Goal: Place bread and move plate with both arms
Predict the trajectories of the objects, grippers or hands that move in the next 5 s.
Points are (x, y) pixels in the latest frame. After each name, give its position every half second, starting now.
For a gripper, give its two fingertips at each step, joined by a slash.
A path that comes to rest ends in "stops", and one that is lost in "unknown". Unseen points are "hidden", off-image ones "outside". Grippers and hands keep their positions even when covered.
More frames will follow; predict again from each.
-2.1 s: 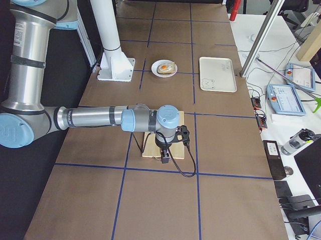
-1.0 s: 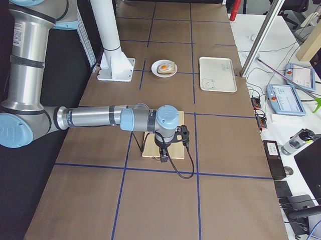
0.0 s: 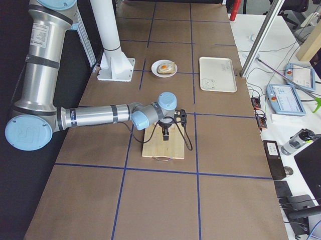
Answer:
plain bread slice: (168, 124) (168, 124) (168, 124) (168, 124) (168, 124) (168, 124) (168, 124) (168, 124) (169, 113) (171, 97) (173, 85)
robot's right gripper: (164, 124)/(165, 138) (166, 121)/(166, 134) (168, 119)/(167, 130) (168, 119)/(167, 130) (167, 121)/(166, 131) (166, 123)/(165, 131) (166, 124)/(165, 131) (165, 125)/(165, 130) (164, 125)/(164, 126) (164, 108)/(164, 108) (170, 82)/(170, 82)

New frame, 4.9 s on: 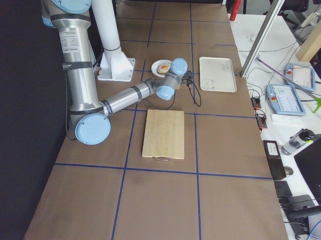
robot's left gripper: outside outside outside outside outside outside outside outside outside (177, 9)/(177, 11) (173, 30)/(173, 31)
robot's right gripper: (170, 86)/(170, 87) (167, 68)/(167, 69) (168, 64)/(168, 65) (167, 67)/(168, 67) (165, 68)/(165, 68) (166, 69)/(166, 69) (166, 69)/(166, 70) (166, 67)/(167, 72) (167, 63)/(167, 74) (168, 71)/(167, 82) (171, 82)/(169, 94)

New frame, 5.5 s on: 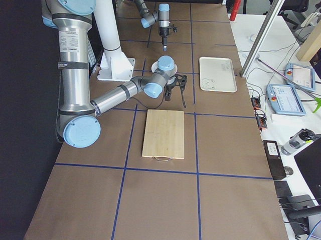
robot's left gripper: (164, 50)/(165, 51) (166, 54)/(168, 53) (166, 57)/(167, 53) (165, 59)/(167, 56) (165, 61)/(166, 59) (164, 63)/(165, 61) (163, 63)/(164, 62) (163, 64)/(163, 63) (162, 64)/(163, 63) (162, 63)/(163, 63) (162, 62)/(163, 61)

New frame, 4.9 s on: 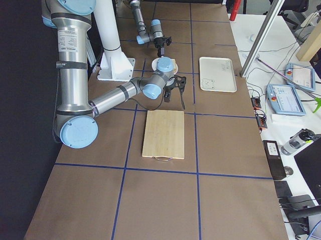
plain bread slice: (167, 64) (183, 62) (199, 60) (213, 60) (218, 64) (220, 66) stops
white plate with egg toast: (165, 67) (181, 65) (197, 63) (211, 63) (216, 67) (218, 69) stops
robot's left gripper: (162, 62)/(162, 62) (170, 58)/(170, 58) (187, 57)/(188, 56) (206, 59)/(206, 59) (210, 62)/(211, 62) (211, 64)/(211, 64) (209, 66)/(210, 66) (207, 66)/(210, 65) (208, 60)/(211, 59) (204, 49)/(207, 48) (205, 32)/(207, 32)
robot's right gripper: (171, 89)/(169, 101) (171, 89)/(168, 101) (170, 88)/(167, 101) (170, 88)/(166, 100) (169, 88)/(166, 101) (169, 89)/(165, 102) (169, 89)/(165, 101) (169, 88)/(165, 101) (169, 87)/(166, 100) (171, 88)/(168, 101) (172, 97)/(170, 111)

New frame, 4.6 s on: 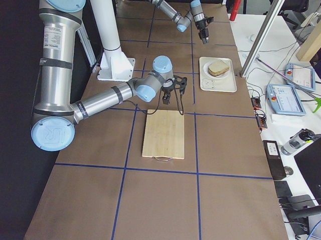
robot's left gripper: (204, 44)/(207, 43) (206, 28)/(207, 29) (208, 11)/(207, 14) outside/(191, 2) outside outside outside outside outside outside outside
robot's right gripper: (172, 89)/(168, 103) (172, 99)/(170, 113) (171, 113)/(170, 128) (162, 135)/(163, 151) (160, 143)/(161, 159) (161, 144)/(162, 161) (158, 143)/(160, 159) (152, 148)/(155, 165) stops

